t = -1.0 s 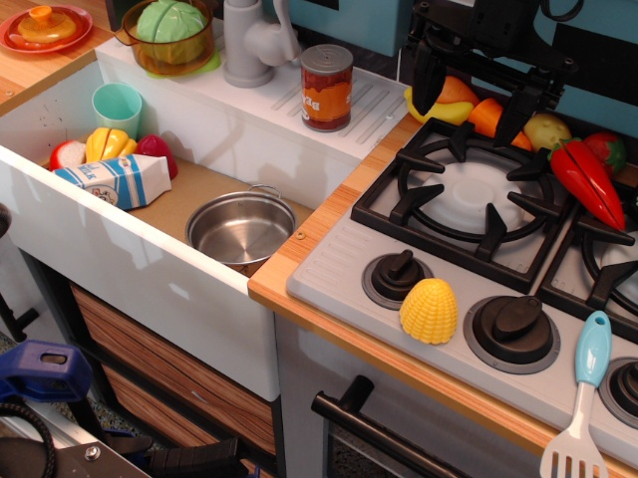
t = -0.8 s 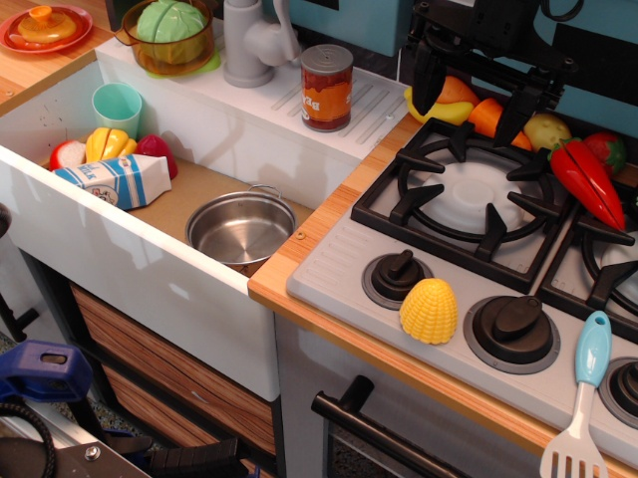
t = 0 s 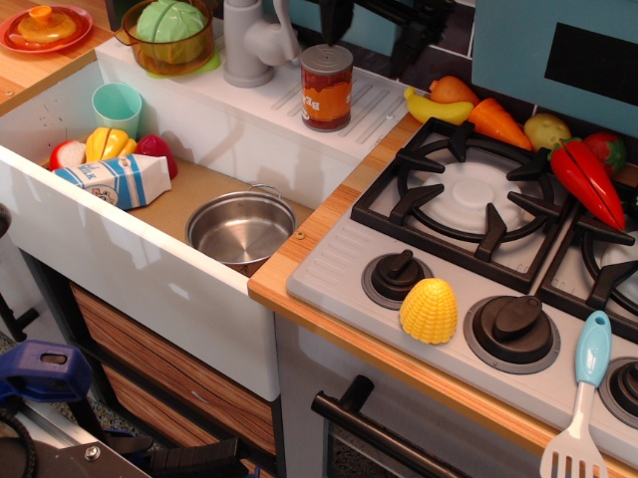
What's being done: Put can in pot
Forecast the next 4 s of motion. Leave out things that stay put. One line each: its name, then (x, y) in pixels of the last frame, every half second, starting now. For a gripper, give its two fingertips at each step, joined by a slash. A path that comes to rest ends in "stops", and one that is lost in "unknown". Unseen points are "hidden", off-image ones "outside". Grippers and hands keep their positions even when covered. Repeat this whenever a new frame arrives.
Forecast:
orange can of beans: (327, 88) (327, 88) (327, 88) (327, 88) (327, 88) (323, 85) (311, 102) (274, 134) (261, 168)
black robot gripper: (331, 46)/(394, 78) (293, 41)/(351, 68) (282, 57)/(341, 84) (287, 61)/(344, 88) (292, 66)/(347, 92) (295, 67)/(349, 92) (282, 86)/(340, 109) (244, 113)/(304, 140) (230, 152)/(291, 177)

